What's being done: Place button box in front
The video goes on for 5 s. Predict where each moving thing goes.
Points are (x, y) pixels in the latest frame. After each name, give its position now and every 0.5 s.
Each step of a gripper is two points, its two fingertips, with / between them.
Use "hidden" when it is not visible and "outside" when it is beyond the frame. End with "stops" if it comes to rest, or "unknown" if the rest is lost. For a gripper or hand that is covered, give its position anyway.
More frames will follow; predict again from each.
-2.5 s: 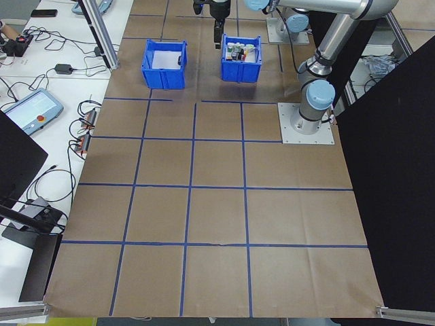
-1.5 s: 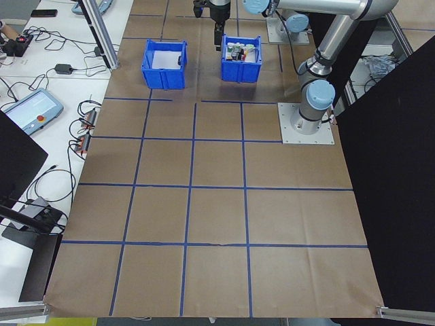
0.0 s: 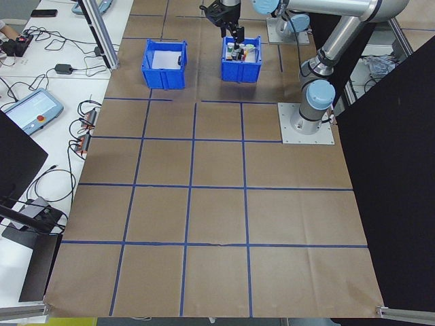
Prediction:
blue bin of buttons: (241, 60) (241, 60) (241, 60) (241, 60) (241, 60) (241, 60) (241, 60) (241, 60) (241, 60) (236, 59) (222, 59)
blue bin with white liner: (164, 65) (164, 65) (164, 65) (164, 65) (164, 65) (164, 65) (164, 65) (163, 56) (161, 47) (161, 29) (167, 13)
right gripper: (237, 44)/(224, 37) (249, 46)/(233, 40) (260, 48)/(243, 43) (271, 50)/(252, 46) (271, 49)/(253, 47) (267, 51)/(250, 49) (263, 52)/(248, 51) (261, 53)/(249, 52) (260, 53)/(252, 53) (255, 52)/(250, 52) (243, 51)/(239, 50)
left gripper: outside outside outside (166, 33)/(184, 37) (169, 52)/(187, 55) (171, 57)/(189, 59) (174, 61)/(192, 63) (176, 50)/(188, 52) (177, 38)/(184, 39) (179, 19)/(183, 19) (180, 4)/(184, 5)

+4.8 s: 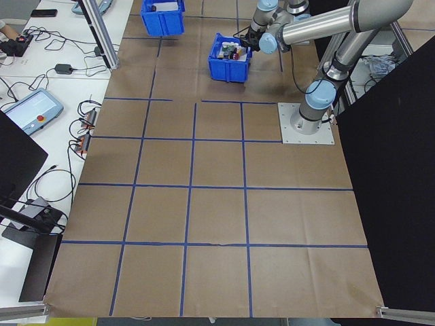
blue bin of buttons: (230, 59) (209, 59) (188, 58) (168, 57) (159, 55) (165, 62) stops
blue bin with white liner: (163, 15) (173, 10) (183, 6) (194, 1) (209, 1) (209, 2) (209, 6) (217, 13) (222, 24) (225, 38) (226, 47)
right gripper: (251, 51)/(247, 50) (231, 51)/(227, 50) (211, 50)/(207, 50) (191, 50)/(187, 49) (182, 45)/(176, 43) (187, 43)/(172, 40) (191, 45)/(174, 36) (202, 51)/(190, 38) (209, 54)/(202, 42) (215, 55)/(213, 46) (218, 56)/(219, 49)
left gripper: (180, 4)/(184, 5) outside outside outside outside outside outside outside outside outside (242, 38)/(247, 38)

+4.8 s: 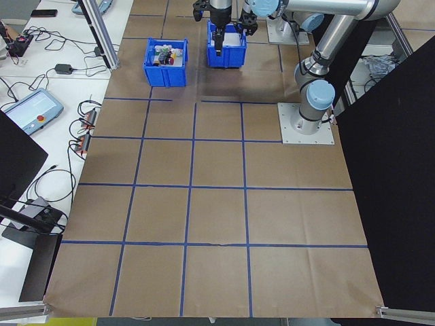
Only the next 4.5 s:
blue bin with white liner: (226, 46) (227, 49) (227, 53) stops
left gripper: (242, 36)/(247, 36) (243, 40)/(248, 40) (244, 44)/(248, 44) (240, 43)/(248, 44) (234, 38)/(248, 41) (230, 35)/(247, 39) outside outside outside outside

